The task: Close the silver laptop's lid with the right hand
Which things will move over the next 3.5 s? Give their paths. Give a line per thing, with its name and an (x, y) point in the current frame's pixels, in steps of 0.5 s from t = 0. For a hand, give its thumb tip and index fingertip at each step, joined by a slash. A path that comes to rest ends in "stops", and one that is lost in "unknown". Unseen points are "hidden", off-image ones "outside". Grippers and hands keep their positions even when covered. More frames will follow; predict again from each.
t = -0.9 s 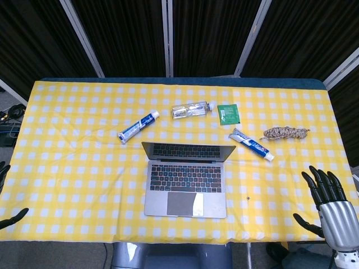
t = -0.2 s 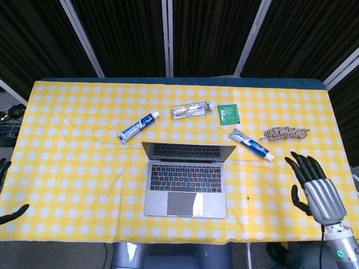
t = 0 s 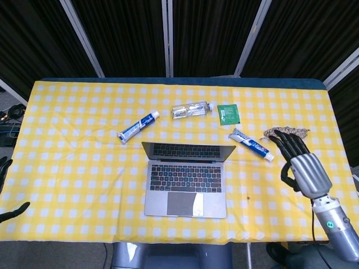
silver laptop: (187, 179) (187, 179) (186, 181) (185, 187) stops
left robot hand: (29, 203)/(12, 160) (32, 199)/(17, 157) (32, 198)/(16, 156) (32, 198)/(17, 156) (33, 198)/(18, 156) stops
right robot hand: (288, 163)/(269, 136) (244, 149)/(222, 130) (221, 149)/(200, 134) (216, 159)/(195, 148) (214, 188)/(191, 176) (213, 206)/(190, 197) (216, 211)/(196, 206) (237, 191)/(217, 174)

